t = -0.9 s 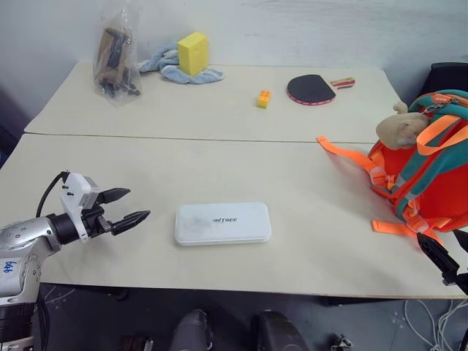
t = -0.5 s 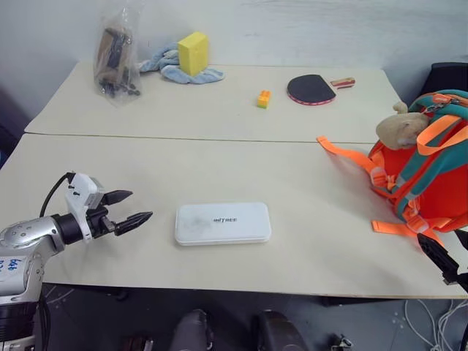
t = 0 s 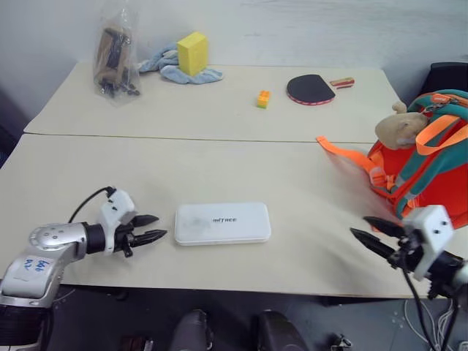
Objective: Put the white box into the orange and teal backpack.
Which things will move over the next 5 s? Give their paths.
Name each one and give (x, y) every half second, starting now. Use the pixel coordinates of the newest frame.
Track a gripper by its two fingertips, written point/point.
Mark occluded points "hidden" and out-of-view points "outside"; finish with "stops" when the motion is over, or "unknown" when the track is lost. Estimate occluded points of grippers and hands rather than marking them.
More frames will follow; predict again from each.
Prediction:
white rectangular box: (223, 224) (230, 222) (255, 219) (260, 219) (264, 220) (267, 218) (267, 216) (251, 171) (246, 151) (232, 131) (251, 95)
orange and teal backpack: (429, 164) (429, 164) (429, 164) (429, 164) (429, 164) (429, 164) (429, 164) (429, 164) (431, 162) (423, 155) (372, 167)
beige plush keychain: (402, 129) (402, 129) (402, 129) (402, 129) (402, 129) (402, 129) (402, 129) (402, 129) (408, 128) (392, 126) (331, 155)
left gripper: (159, 218)/(167, 231) (182, 218)/(183, 222) (206, 214)/(208, 217) (203, 220)/(209, 219) (223, 221)/(231, 218) (246, 221)/(256, 218) (251, 219)/(257, 217) (234, 179)/(239, 177) (232, 162)/(236, 159) (222, 144)/(226, 140) (223, 121)/(227, 115)
right gripper: (350, 228)/(363, 217) (315, 228)/(318, 226) (314, 224)/(317, 222) (311, 221)/(314, 219) (307, 216)/(310, 213) (307, 215)/(310, 213) (312, 220)/(315, 218) (394, 210)/(429, 207) (395, 167)/(438, 164) (365, 149)/(387, 148) (341, 185)/(358, 179)

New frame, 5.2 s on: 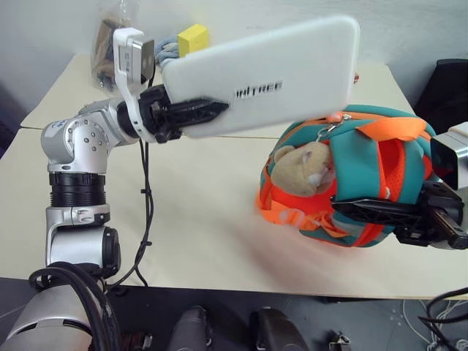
white rectangular box: (263, 79) (249, 102) (263, 131) (299, 154) hidden hidden hidden hidden hidden hidden hidden
orange and teal backpack: (348, 174) (355, 179) (357, 173) (350, 173) (336, 173) (320, 172) (320, 165) (321, 166) stops
beige plush keychain: (303, 169) (313, 173) (323, 174) (306, 178) (287, 185) (278, 177) (279, 167) (287, 163) (289, 160) (273, 164) (253, 179)
left gripper: (225, 111)/(230, 105) (221, 122)/(224, 119) (239, 135)/(241, 143) (286, 154)/(287, 164) (310, 165)/(308, 178) (242, 107)/(242, 144) (272, 154)/(266, 197) (283, 154)/(284, 184) (287, 157)/(290, 168) (263, 153)/(266, 165) (233, 164)/(235, 180)
right gripper: (331, 205)/(350, 195) (345, 209)/(361, 199) (347, 195)/(363, 186) (324, 199)/(341, 190) (309, 204)/(326, 195) (299, 203)/(315, 195) (291, 192)/(309, 186) (293, 193)/(310, 186) (297, 192)/(314, 186) (313, 201)/(330, 191) (336, 213)/(352, 197)

